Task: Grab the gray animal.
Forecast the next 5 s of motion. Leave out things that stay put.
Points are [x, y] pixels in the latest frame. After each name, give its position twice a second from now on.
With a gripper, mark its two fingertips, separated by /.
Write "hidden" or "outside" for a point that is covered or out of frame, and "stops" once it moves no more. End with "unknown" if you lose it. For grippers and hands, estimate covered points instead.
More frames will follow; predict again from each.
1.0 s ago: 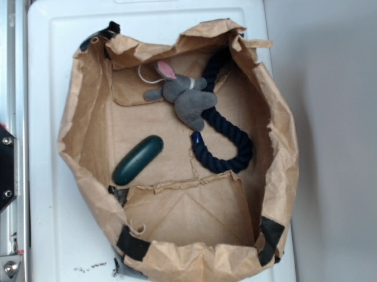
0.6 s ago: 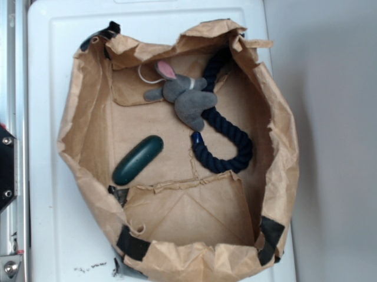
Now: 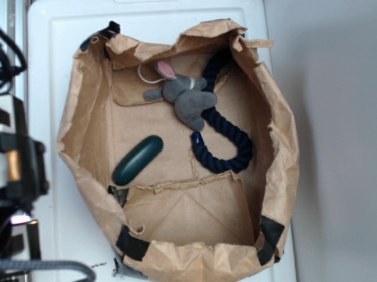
black robot gripper: outside outside [62, 197]/[68, 159] [123, 153]/[136, 115] [144, 153]/[153, 115] [138, 152]/[150, 114] [150, 150]/[162, 112] [191, 130]/[209, 95] [205, 107]/[223, 72] [184, 113]/[202, 80] [168, 110]/[186, 76]

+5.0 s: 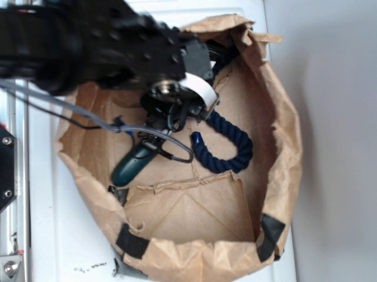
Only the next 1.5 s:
black robot gripper: [168, 110]/[186, 76] [186, 114]/[193, 78] [174, 108]/[181, 86] [141, 110]/[152, 91]

